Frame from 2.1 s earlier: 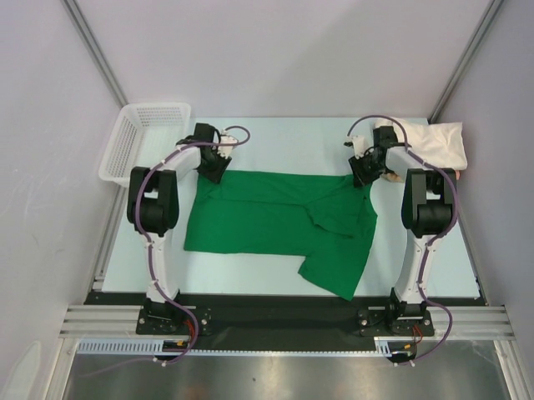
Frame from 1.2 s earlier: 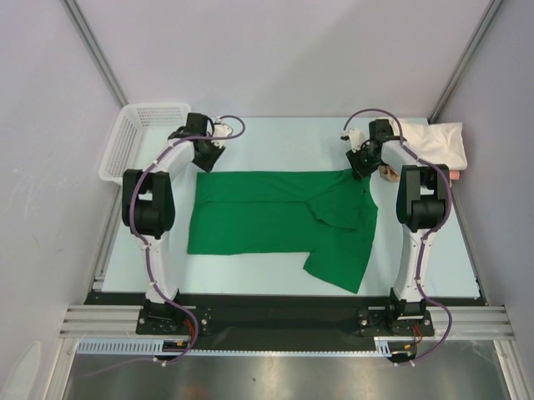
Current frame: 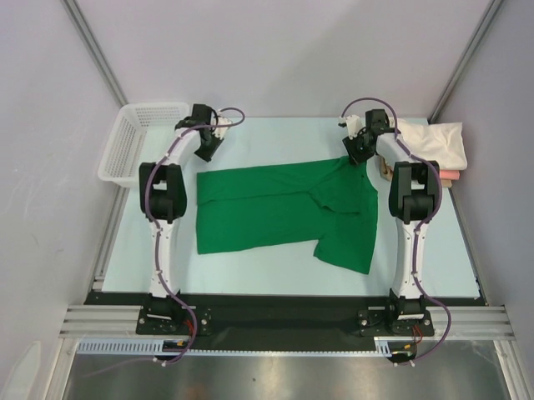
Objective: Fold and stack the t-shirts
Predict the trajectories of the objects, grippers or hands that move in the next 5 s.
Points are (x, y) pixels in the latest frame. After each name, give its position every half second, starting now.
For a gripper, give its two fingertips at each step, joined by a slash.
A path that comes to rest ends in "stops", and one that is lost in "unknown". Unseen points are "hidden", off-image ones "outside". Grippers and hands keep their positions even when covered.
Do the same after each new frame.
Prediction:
green t-shirt: (294, 210) (294, 210) (294, 210) (293, 208) (291, 202) stops
robot's left gripper: (204, 158)/(208, 161) (196, 164)/(203, 168) (199, 179)/(202, 181) (200, 177)/(200, 177) (201, 164)/(201, 164) (197, 160)/(204, 165) (198, 159)/(209, 166) (207, 190)/(216, 195) (207, 191)/(215, 196) (200, 173)/(213, 181) (211, 174)/(233, 182)
robot's right gripper: (352, 163)/(357, 160) (352, 163)/(357, 160) (352, 163)/(357, 160) (351, 163)/(355, 160) (351, 157)/(355, 154) (351, 155)/(357, 151) (350, 143)/(358, 136) (314, 186)/(318, 180) (317, 199)/(321, 193) (328, 199)/(332, 192) (352, 252)/(352, 241)

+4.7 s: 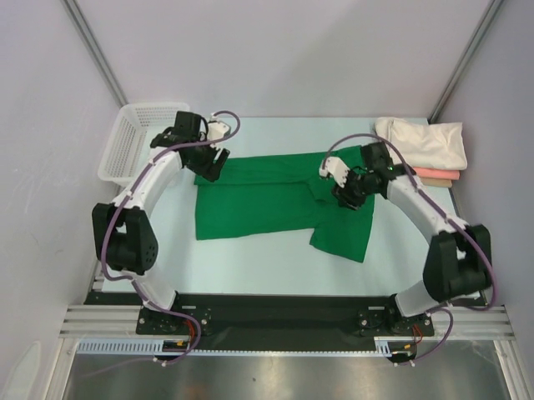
green t-shirt: (291, 199) (291, 199) (291, 199) (291, 199) (291, 199) (291, 199) (291, 199) (290, 196) (287, 192) (285, 186) (286, 182)
robot's left gripper: (202, 167)/(219, 178) (217, 181)/(238, 189) (210, 185)/(231, 194) (203, 199)/(222, 209) (194, 227)/(202, 240) (197, 227)/(202, 238) (198, 235)/(201, 242) (199, 237)/(199, 237) (202, 222)/(202, 222) (198, 210)/(198, 210) (197, 200)/(197, 200)
robot's right gripper: (338, 205)/(342, 196) (354, 257)/(352, 246) (361, 264)/(358, 255) (360, 261)/(359, 258) (360, 257)/(360, 257) (359, 257)/(359, 257) (359, 257)/(359, 257) (358, 248)/(358, 248) (355, 189)/(355, 189) (359, 167)/(359, 167) (356, 161)/(356, 161)

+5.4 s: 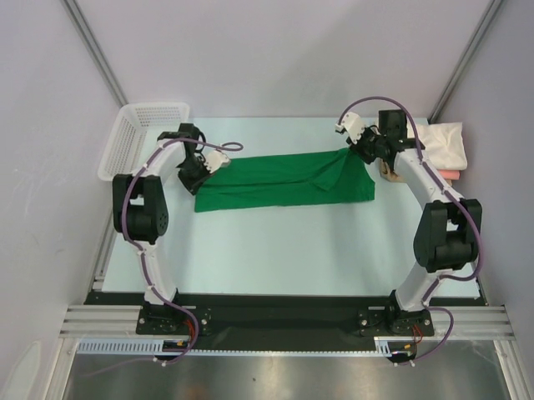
robot's left gripper: (195, 194)/(195, 194) (194, 186)/(194, 186) (195, 162)/(203, 169) (214, 194)/(219, 199) (214, 194)/(219, 199) (214, 194)/(219, 198) (214, 194)/(218, 198) (210, 191)/(216, 196) (208, 196)/(213, 201) stops
robot's right gripper: (355, 151)/(355, 151) (353, 149)/(353, 149) (351, 145)/(358, 137) (342, 181)/(347, 175) (335, 185)/(338, 179) (328, 187)/(331, 182) (320, 170)/(323, 164) (326, 143)/(333, 136) (373, 174)/(381, 169) (374, 191)/(380, 187) (370, 195)/(376, 192)

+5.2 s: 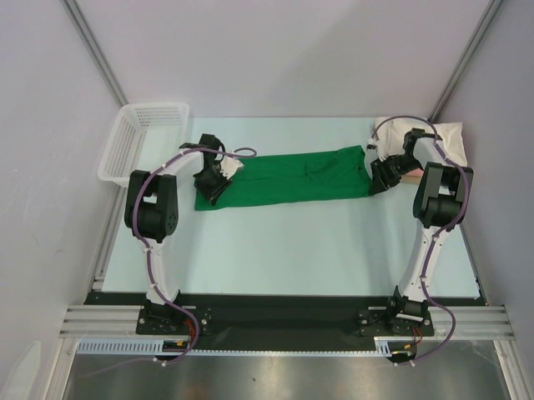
green t-shirt: (285, 178) (286, 178) (286, 178) (286, 178) (286, 178) (286, 178) (286, 178) (287, 180) (286, 185) (283, 193) (281, 201)
robot's left gripper: (208, 199)/(213, 204) (208, 199)/(213, 204) (207, 197)/(213, 203) (201, 185)/(207, 199) (192, 191)/(196, 204) (197, 194)/(200, 206) (199, 201)/(201, 210) (201, 210)/(201, 210) (207, 233)/(207, 233) (213, 251)/(213, 251) (234, 271)/(234, 271)
robot's right gripper: (370, 194)/(374, 191) (374, 193)/(374, 193) (377, 196)/(379, 195) (370, 181)/(374, 177) (360, 171)/(365, 165) (356, 171)/(362, 165) (354, 171)/(359, 165) (353, 171)/(358, 164) (341, 168)/(346, 164) (331, 170)/(337, 168) (314, 156)/(322, 153)

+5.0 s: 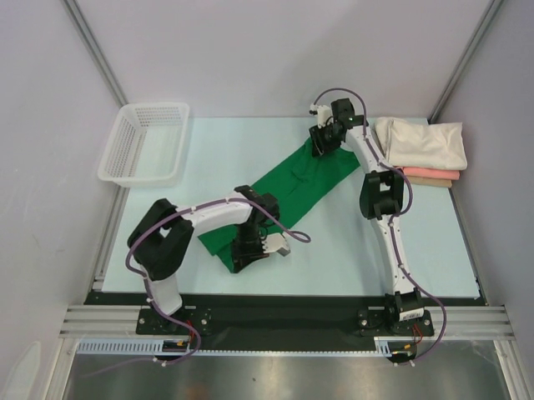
green t-shirt: (280, 202) (285, 206) (287, 210) (286, 209) (286, 208) (286, 208) (286, 208) (286, 208) (288, 203) (291, 190) (295, 180)
robot's left gripper: (237, 272)/(237, 272) (273, 279)/(273, 279) (293, 285)/(293, 285) (299, 281)/(298, 297) (244, 229)/(254, 240) (222, 248)/(233, 250) (223, 254)/(231, 254) (228, 259)/(233, 259) (238, 256)/(238, 256) (252, 215)/(252, 215) (264, 183)/(264, 183)
robot's right gripper: (314, 156)/(322, 152) (302, 149)/(311, 143) (284, 144)/(295, 137) (296, 131)/(311, 125) (309, 177)/(321, 181) (303, 265)/(315, 271) (291, 281)/(301, 286) (289, 282)/(296, 285) (292, 277)/(292, 277) (294, 235)/(294, 235) (303, 210)/(303, 210)

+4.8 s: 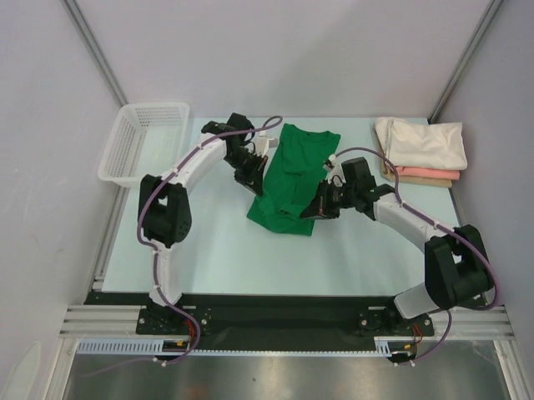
green t-shirt: (295, 181) (295, 178) (295, 177) (295, 177) (295, 177) (295, 177) (295, 177) (298, 179) (302, 183) (305, 187) (305, 189)
robot's left gripper: (262, 195)/(262, 195) (263, 175)/(263, 175) (268, 173)/(268, 173) (249, 153)/(266, 160) (237, 215)/(251, 215) (241, 212)/(253, 212) (249, 213)/(258, 213) (255, 211)/(255, 211) (264, 196)/(264, 196) (266, 210)/(266, 210) (270, 196)/(270, 196)
robot's right gripper: (301, 217)/(301, 217) (305, 202)/(305, 202) (309, 194)/(309, 194) (314, 177)/(322, 180) (315, 226)/(322, 230) (307, 225)/(314, 229) (308, 224)/(312, 227) (310, 225)/(310, 225) (327, 212)/(327, 212) (330, 218)/(330, 218) (332, 220)/(332, 220)

